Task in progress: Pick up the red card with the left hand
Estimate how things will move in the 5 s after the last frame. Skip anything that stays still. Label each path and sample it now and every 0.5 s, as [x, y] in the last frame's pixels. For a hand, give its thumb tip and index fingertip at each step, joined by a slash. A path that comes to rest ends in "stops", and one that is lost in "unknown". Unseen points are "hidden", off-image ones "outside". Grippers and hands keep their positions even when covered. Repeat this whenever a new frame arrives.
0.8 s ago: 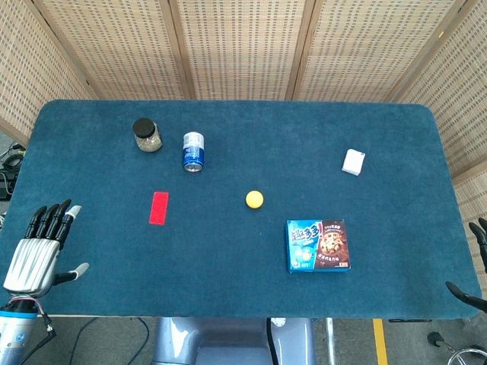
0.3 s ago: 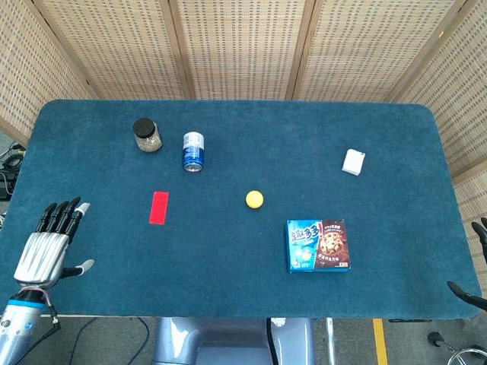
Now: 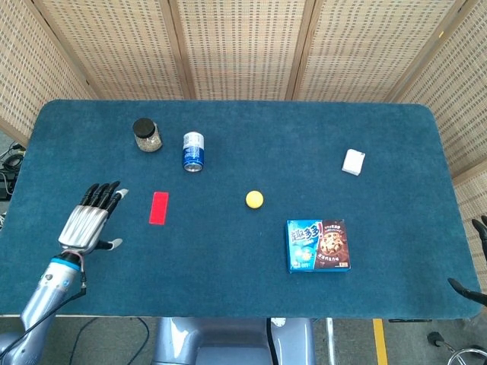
left robot hand: [120, 241]/[126, 191] [143, 224]/[148, 199] [148, 224]/[153, 201] [151, 224]/[156, 202] [154, 220]/[160, 196] [152, 210]/[158, 186] [147, 224]/[151, 210] [150, 225]/[153, 212] [151, 225]/[154, 214] [152, 224]/[154, 214] [153, 219]/[154, 214]

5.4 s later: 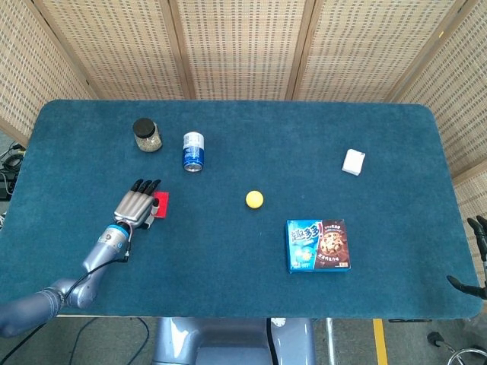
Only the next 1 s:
red card: [160, 205] [163, 171] [198, 186]
left robot hand: [153, 216]/[154, 213] [157, 170]/[157, 165] [185, 185]/[185, 180]

